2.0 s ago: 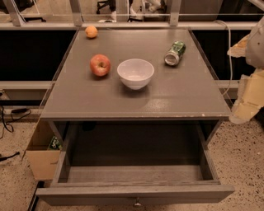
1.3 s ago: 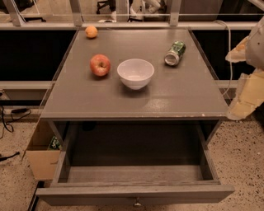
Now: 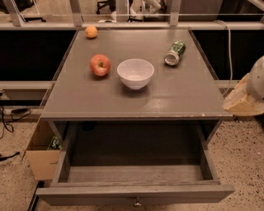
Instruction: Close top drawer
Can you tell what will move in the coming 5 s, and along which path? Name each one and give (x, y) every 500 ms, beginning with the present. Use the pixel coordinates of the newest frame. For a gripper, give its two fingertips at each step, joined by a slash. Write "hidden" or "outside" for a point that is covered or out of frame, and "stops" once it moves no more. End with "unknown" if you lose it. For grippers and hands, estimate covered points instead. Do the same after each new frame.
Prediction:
robot gripper: (224, 103)/(223, 108) (216, 118)/(215, 122) (218, 125)/(217, 129) (219, 152)/(219, 156) (215, 170)/(215, 174) (209, 184)/(209, 188) (203, 199)/(203, 202) (203, 203)/(202, 206) (202, 208)/(202, 209) (199, 209)/(198, 209) (189, 208)/(188, 209)

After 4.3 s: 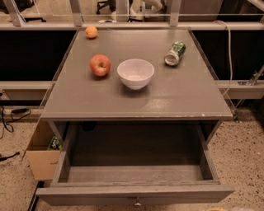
gray top drawer: (135, 166) (135, 166) (135, 166) (135, 166) (135, 166) (135, 166) (135, 166) (135, 160) stops
robot gripper: (202, 209)/(202, 209) (192, 209)/(191, 209) (182, 207)/(181, 209) (174, 205)/(173, 209) (171, 205)/(171, 209) (170, 204)/(169, 208) (170, 204)/(169, 208) (183, 189)/(171, 209) (188, 184)/(171, 209) (177, 191)/(168, 209) (167, 197)/(166, 201)

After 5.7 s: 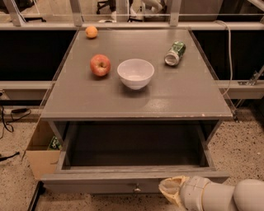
gray top drawer: (135, 158) (135, 155) (135, 152) (135, 148) (135, 144) (135, 144) (135, 143) (135, 141) (135, 139) stops
robot gripper: (160, 183)/(159, 187) (156, 178)/(155, 182) (151, 174)/(150, 177) (148, 165)/(147, 168) (145, 156)/(144, 159) (146, 156)/(145, 159) (147, 154)/(146, 157) (148, 151)/(147, 154) (145, 147)/(144, 150) (145, 147)/(145, 151) (147, 149)/(146, 152)

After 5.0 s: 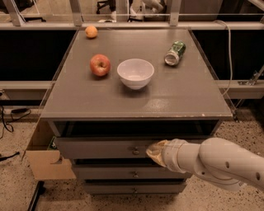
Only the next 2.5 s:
robot gripper: (147, 149)/(146, 152) (151, 156)/(150, 159) (153, 159)/(151, 163) (153, 159)/(151, 163) (160, 151)/(148, 175) (167, 142)/(144, 188)

